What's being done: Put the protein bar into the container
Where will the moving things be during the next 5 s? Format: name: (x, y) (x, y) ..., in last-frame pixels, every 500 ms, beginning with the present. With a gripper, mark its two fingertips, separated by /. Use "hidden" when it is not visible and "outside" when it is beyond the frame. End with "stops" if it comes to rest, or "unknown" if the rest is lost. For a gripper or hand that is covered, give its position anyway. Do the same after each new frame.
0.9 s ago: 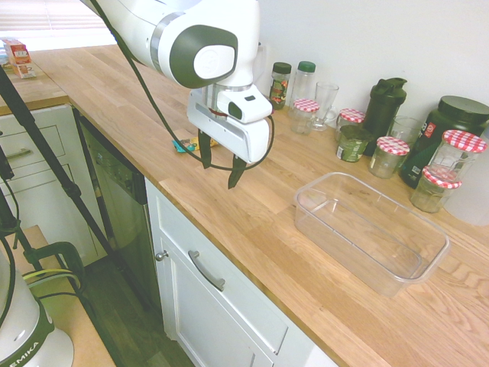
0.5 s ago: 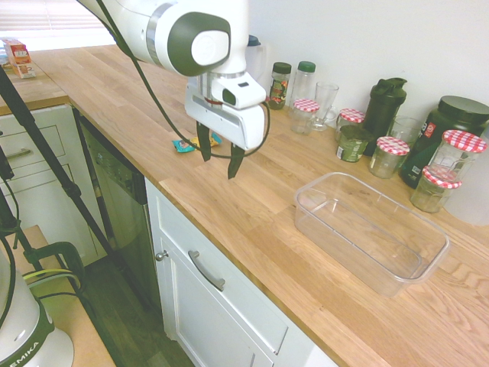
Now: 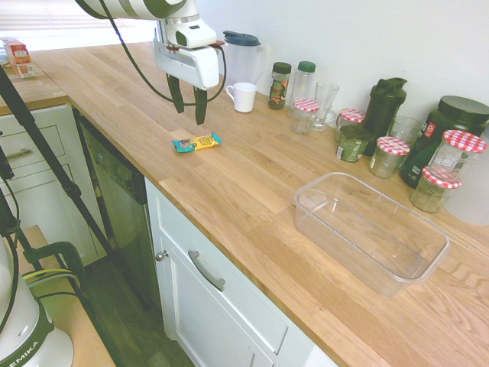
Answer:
yellow and teal protein bar: (196, 143) (196, 143) (196, 143) (196, 143) (196, 143) (196, 143) (197, 142) (207, 131) (250, 122) (294, 153) (308, 172)
gripper: (200, 121)/(182, 110) (195, 122)/(185, 110) (205, 132)/(196, 119) (214, 145)/(204, 132) (215, 148)/(204, 135) (214, 148)/(204, 136) (210, 144)/(205, 138) (221, 134)/(216, 129) (271, 126)/(266, 119) (313, 159)/(308, 150) (327, 179)/(322, 169)

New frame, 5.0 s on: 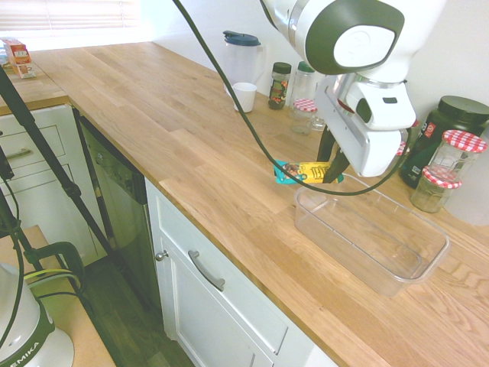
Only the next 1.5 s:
yellow and teal protein bar: (308, 172) (309, 181) (317, 208) (325, 213)
gripper: (327, 179)/(322, 169) (328, 185)/(323, 175) (330, 189)/(321, 170) (339, 181)/(324, 151)

